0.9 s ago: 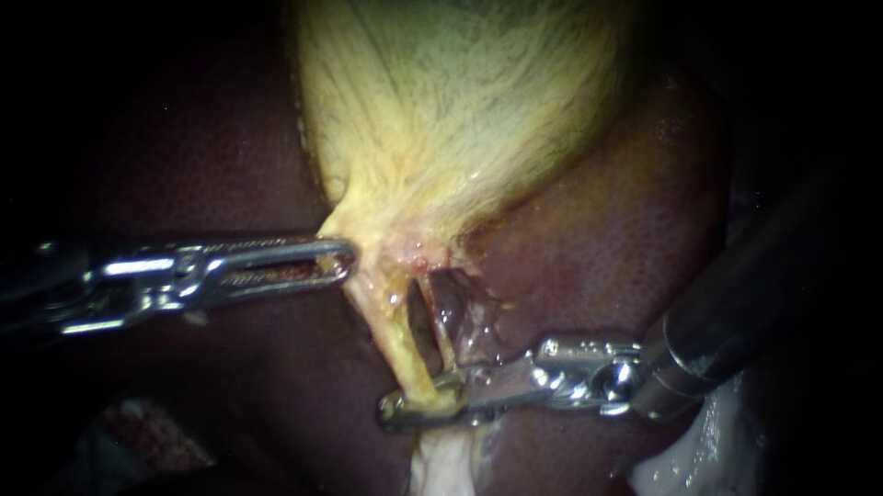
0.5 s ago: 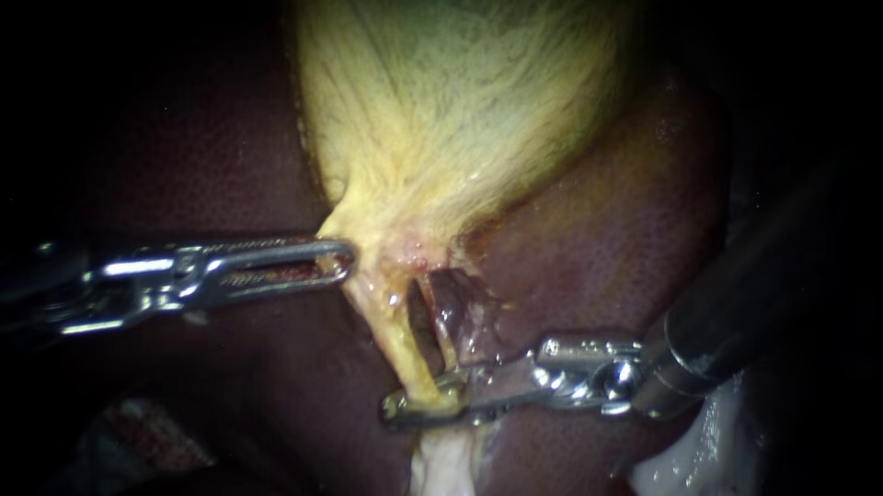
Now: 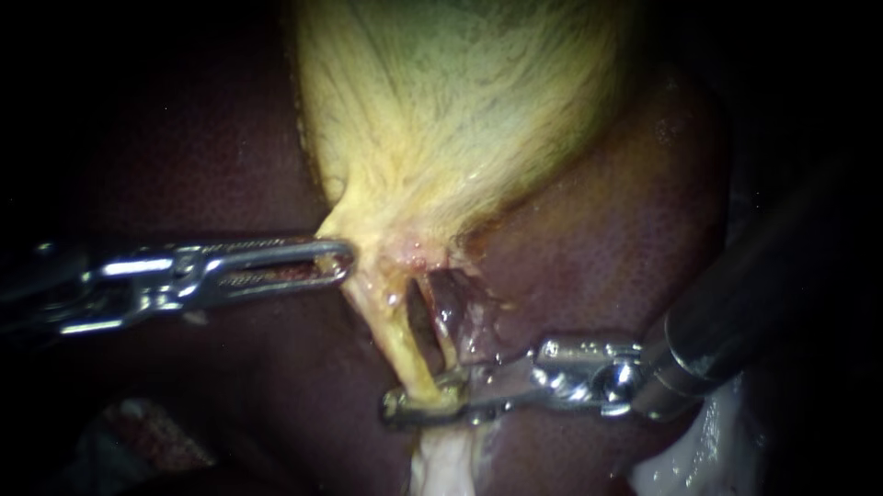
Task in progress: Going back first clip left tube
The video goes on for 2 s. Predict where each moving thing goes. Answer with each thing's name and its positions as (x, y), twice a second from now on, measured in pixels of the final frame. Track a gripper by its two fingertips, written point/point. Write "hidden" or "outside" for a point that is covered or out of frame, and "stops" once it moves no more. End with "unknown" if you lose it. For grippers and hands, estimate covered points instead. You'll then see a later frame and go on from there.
translucent surgical clip: (422, 398) (418, 378) stops
right gripper: (385, 395)/(385, 416) (403, 336)/(386, 417) (436, 331)/(432, 414) (500, 294)/(503, 382) (529, 273)/(530, 365)

